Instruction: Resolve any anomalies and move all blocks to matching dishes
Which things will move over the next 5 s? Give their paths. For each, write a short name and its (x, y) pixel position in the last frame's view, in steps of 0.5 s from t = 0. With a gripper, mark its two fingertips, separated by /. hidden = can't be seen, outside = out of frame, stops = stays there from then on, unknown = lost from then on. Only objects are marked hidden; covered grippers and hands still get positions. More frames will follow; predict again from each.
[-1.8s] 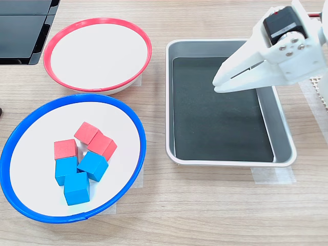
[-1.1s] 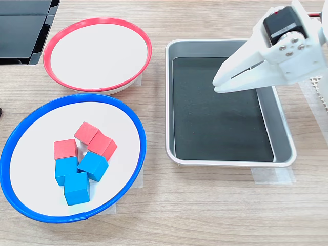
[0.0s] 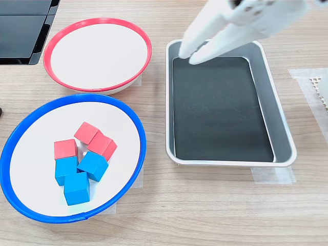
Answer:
red cube: (66, 151) (66, 151) (66, 151) (64, 152) (69, 150) (64, 85) (107, 53) (95, 70) hidden hidden (95, 70)
red cube: (88, 134) hidden hidden hidden hidden (86, 138) (86, 138) (86, 138) (86, 140) (87, 142) (79, 100)
red cube: (102, 147) (102, 147) (102, 147) (107, 145) (107, 145) (107, 145) (107, 145) (107, 145) (107, 146) stops
white robot gripper: (181, 56)/(190, 63) (110, 110)/(134, 107) (39, 163)/(78, 152) (46, 153)/(79, 146) (55, 151)/(82, 143) (45, 83)/(81, 78) (97, 28)/(126, 29) (74, 80)/(108, 76) (74, 110)/(104, 101) (73, 139)/(101, 127) (64, 108)/(94, 101)

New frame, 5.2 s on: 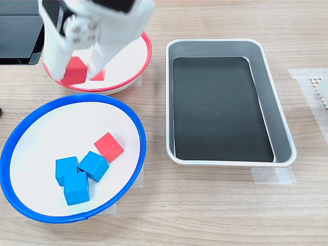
red cube: (95, 70) (95, 70) (95, 75) (95, 75) hidden hidden hidden hidden hidden hidden (92, 76)
red cube: (73, 71) (102, 27) (88, 62) (88, 65) stops
red cube: (109, 147) (109, 147) (109, 147) (108, 147) (107, 147) (106, 146) (106, 148) (103, 147) (101, 131) (104, 101) (106, 72)
white robot gripper: (58, 79)/(90, 77) (89, 28)/(117, 32) (87, 51)/(125, 49) (100, 86)/(135, 85) (98, 100)/(128, 110) (97, 113)/(121, 135) (97, 132)/(121, 153) (94, 136)/(115, 154) (88, 120)/(111, 135) (89, 85)/(111, 91) (91, 50)/(111, 48)

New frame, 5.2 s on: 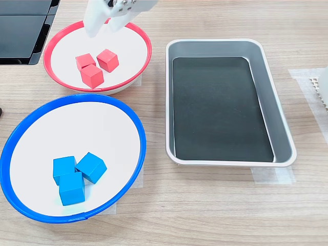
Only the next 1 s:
white robot gripper: (91, 36)/(111, 31) (164, 44)/(166, 51) (206, 76)/(208, 83)

